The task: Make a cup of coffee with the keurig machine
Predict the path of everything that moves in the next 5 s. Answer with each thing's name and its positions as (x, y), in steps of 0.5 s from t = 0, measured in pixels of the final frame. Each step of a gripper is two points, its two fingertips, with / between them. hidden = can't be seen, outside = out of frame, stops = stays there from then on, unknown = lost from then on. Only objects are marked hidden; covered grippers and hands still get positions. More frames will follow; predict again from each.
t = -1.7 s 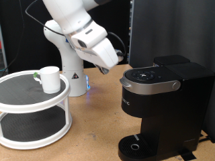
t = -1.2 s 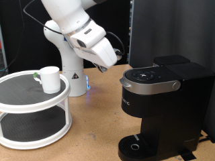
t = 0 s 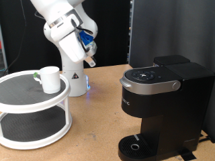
white robot gripper: (93, 65)/(94, 63) (86, 59)/(86, 57) (78, 54)/(78, 52) (66, 46)/(66, 44) (58, 44)/(58, 42) (51, 47)/(53, 45) (44, 47)/(47, 44) (39, 44)/(42, 41) (35, 40)/(37, 38) (34, 43)/(37, 40) (35, 47)/(37, 44)

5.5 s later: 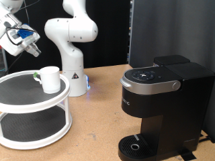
white mug with green-taped handle: (49, 80) (49, 80) (49, 80) (49, 80) (49, 80) (49, 80) (49, 80) (47, 74) (45, 66) (51, 67) (63, 72)
white robot gripper: (37, 55)/(40, 53) (36, 63)/(41, 59) (35, 68)/(43, 62) (35, 73)/(45, 66) (35, 76)/(45, 69) (37, 77)/(43, 72) (39, 78)/(42, 75) (37, 73)/(39, 70) (35, 66)/(38, 63) (41, 67)/(44, 64) (52, 72)/(54, 68)

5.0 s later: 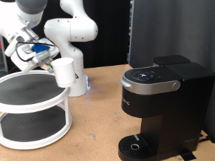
white mug with green-taped handle: (63, 72) (79, 80) (91, 86) (91, 90) (94, 102) (98, 115) (102, 123) (106, 125) (110, 126) (119, 129) (129, 130)
white robot gripper: (52, 72)/(54, 68) (68, 79)/(70, 75) (80, 84)/(82, 81) (80, 88)/(82, 85) (83, 99)/(85, 96) (88, 112)/(90, 108) (92, 120)/(94, 116) (95, 123)/(98, 119) (99, 123)/(101, 120) (107, 127)/(110, 123) (117, 128)/(120, 124)

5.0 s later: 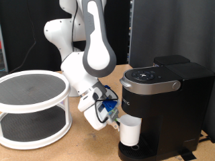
white mug with green-taped handle: (129, 130) (134, 130) (137, 133) (138, 136) stops
white robot gripper: (117, 128)/(120, 124) (123, 127)/(125, 124) (124, 132)/(127, 125) (119, 134)/(125, 122) (109, 126)/(116, 113) (103, 117)/(110, 103) (101, 112)/(109, 98) (101, 96)/(109, 83) (103, 81)/(110, 69) (104, 69)/(111, 58) (104, 58)/(110, 48)

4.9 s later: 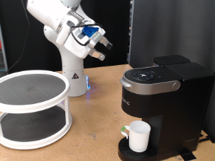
white robot gripper: (104, 58)/(111, 48) (105, 56)/(109, 48) (114, 55)/(111, 47) (123, 53)/(112, 47) (135, 46)/(119, 39) (146, 44)/(127, 37) (155, 46)/(135, 40) (159, 46)/(139, 40) (157, 54)/(140, 47) (152, 63)/(144, 60) (146, 71)/(143, 70)

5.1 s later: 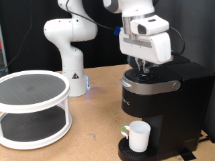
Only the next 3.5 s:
white robot gripper: (145, 73)/(142, 72) (143, 75)/(140, 74) (143, 76)/(139, 75) (143, 76)/(139, 75) (142, 77)/(139, 75) (142, 78)/(138, 76) stops

